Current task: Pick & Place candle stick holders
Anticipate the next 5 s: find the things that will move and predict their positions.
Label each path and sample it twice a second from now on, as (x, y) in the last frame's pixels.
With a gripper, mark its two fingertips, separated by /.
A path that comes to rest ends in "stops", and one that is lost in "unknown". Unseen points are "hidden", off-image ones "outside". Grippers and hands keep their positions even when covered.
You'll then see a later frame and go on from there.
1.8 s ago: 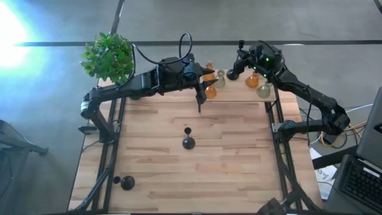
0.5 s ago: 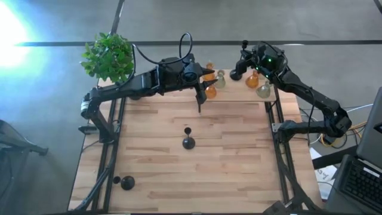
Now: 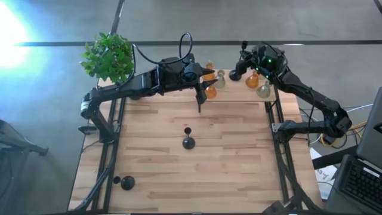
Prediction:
medium black candlestick holder: (189, 139) (189, 139) (189, 139) (189, 139) (189, 139) (189, 139) (189, 139) (189, 139) (189, 139) (191, 136) (213, 112)
robot's left gripper: (213, 72)/(216, 79) (213, 72)/(216, 79) (213, 72)/(216, 79) (212, 76)/(214, 84) (195, 87)/(197, 94) (173, 106)/(176, 112) (168, 115)/(170, 121) stops
robot's right gripper: (241, 52)/(241, 52) (240, 55)/(241, 54) (238, 56)/(243, 54) (241, 62)/(249, 58) (250, 77)/(255, 72) (236, 119)/(236, 112) (210, 133)/(212, 125) (194, 138)/(195, 131) (187, 138)/(188, 133) (188, 131)/(188, 131) (210, 109)/(210, 109)

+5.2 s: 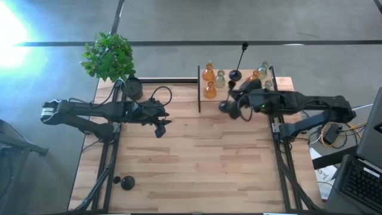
medium black candlestick holder: (227, 97) (234, 87) (239, 79) (239, 77) stops
robot's right gripper: (227, 93)/(227, 93) (243, 79)/(243, 79) (241, 73)/(241, 73) (241, 71)/(241, 71) (241, 69)/(241, 69) (241, 69)/(241, 69) (241, 69)/(241, 69) (241, 69)/(241, 69) (241, 70)/(242, 70) (240, 71)/(243, 69) (240, 71)/(245, 68)

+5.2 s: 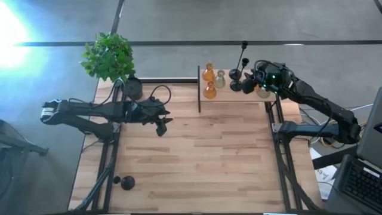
short black candlestick holder: (124, 182) (124, 182) (124, 182) (124, 182) (124, 182) (124, 182) (124, 182) (124, 183) (136, 175) (161, 154) (186, 133)
robot's left gripper: (170, 113)/(172, 119) (160, 123)/(161, 130) (134, 146)/(134, 153) (119, 168)/(118, 175) (118, 174)/(117, 181) (118, 172)/(116, 179) (119, 173)/(118, 180) (117, 177)/(116, 179) (133, 169)/(133, 170) (178, 132)/(178, 132) (186, 124)/(186, 124)
robot's right gripper: (244, 73)/(250, 70) (248, 89)/(250, 86) (253, 93)/(254, 91) (251, 93)/(253, 91) (251, 93)/(253, 91) (251, 92)/(253, 91) (251, 92)/(253, 91) (251, 92)/(253, 90) (250, 95)/(251, 93) (253, 97)/(253, 95) (246, 101)/(245, 99)

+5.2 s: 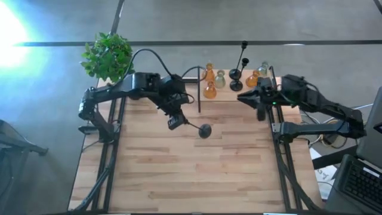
short black candlestick holder: (195, 126) (202, 119) (206, 114) (209, 111) (209, 112) (208, 112) (212, 108) (227, 92) (236, 93) (243, 98) (239, 98)
robot's left gripper: (185, 120)/(185, 120) (185, 115)/(185, 115) (194, 107)/(194, 108) (195, 106)/(195, 107) (195, 108)/(195, 108) (196, 108)/(196, 108) (197, 103)/(197, 105) (191, 85)/(193, 89) (193, 77)/(196, 81) (194, 79)/(196, 83) (202, 105)/(202, 108)
robot's right gripper: (239, 99)/(239, 97) (220, 106)/(220, 104) (215, 108)/(215, 106) (204, 111)/(204, 109) (202, 112)/(203, 110) (202, 112)/(202, 111) (203, 105)/(203, 105) (218, 91)/(218, 91) (233, 93)/(233, 93) (245, 92)/(245, 92) (241, 92)/(241, 92)

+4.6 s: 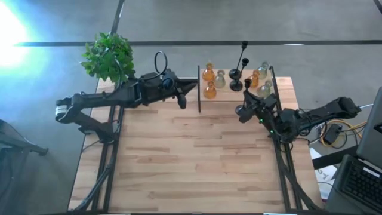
short black candlestick holder: (244, 99) (237, 98) (231, 97) (227, 96) (227, 96) (227, 95) (229, 92) (235, 91) (243, 94) (247, 95) (245, 91)
robot's left gripper: (193, 81)/(195, 84) (205, 105)/(205, 108) (222, 105)/(221, 109) (230, 107)/(230, 110) (230, 104)/(230, 108) (228, 100)/(229, 104) (227, 100)/(227, 104) (216, 99)/(215, 103) (194, 89)/(195, 93) (184, 91)/(185, 95) (183, 92)/(184, 96)
robot's right gripper: (245, 92)/(245, 92) (239, 92)/(239, 92) (228, 90)/(228, 90) (226, 89)/(226, 89) (225, 90)/(225, 90) (225, 90)/(225, 90) (225, 90)/(225, 90) (234, 83)/(234, 83) (242, 88)/(242, 88) (250, 90)/(250, 90) (246, 85)/(246, 85)

